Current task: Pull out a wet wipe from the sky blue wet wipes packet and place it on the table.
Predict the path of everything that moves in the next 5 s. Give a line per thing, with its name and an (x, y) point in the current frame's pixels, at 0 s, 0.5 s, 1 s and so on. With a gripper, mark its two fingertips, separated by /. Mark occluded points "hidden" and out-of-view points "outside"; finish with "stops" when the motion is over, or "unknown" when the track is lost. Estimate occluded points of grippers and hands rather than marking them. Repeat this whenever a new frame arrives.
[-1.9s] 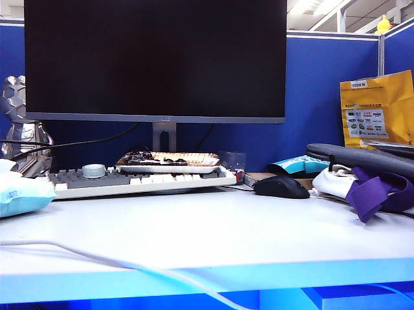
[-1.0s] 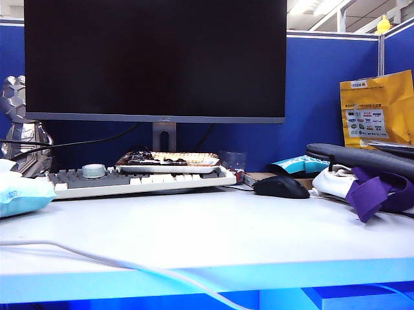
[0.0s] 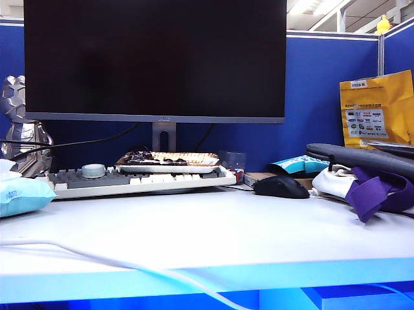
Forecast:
white wet wipe: (5, 170) (5, 170) (5, 170) (5, 170) (5, 170) (5, 170) (4, 171) (3, 174) hidden hidden (38, 96)
robot's left gripper: outside outside outside outside outside/(25, 133) outside/(25, 155) outside/(4, 166) outside/(14, 179) outside outside (44, 71)/(45, 71)

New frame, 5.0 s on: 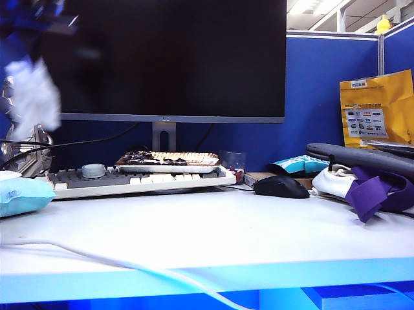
white wet wipe: (34, 98) (114, 69) (170, 63) (189, 107) (208, 150) (214, 173) (215, 189) (218, 205) stops
robot's left gripper: (42, 74)/(42, 74) (115, 39)/(116, 39) (165, 31)/(166, 30) (190, 79)/(191, 78) (204, 116)/(205, 115) (215, 153)/(216, 152) (207, 159)/(222, 154) (194, 157)/(224, 149) (200, 22)/(206, 19) outside outside

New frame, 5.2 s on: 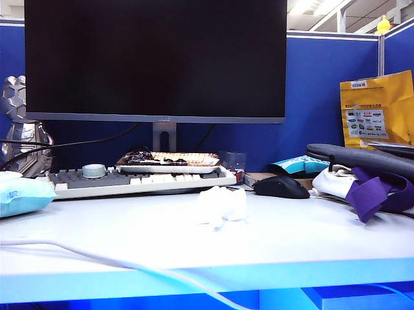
robot's left gripper: outside outside (8, 15)/(9, 15) (47, 62)/(47, 62) outside outside outside outside outside outside outside

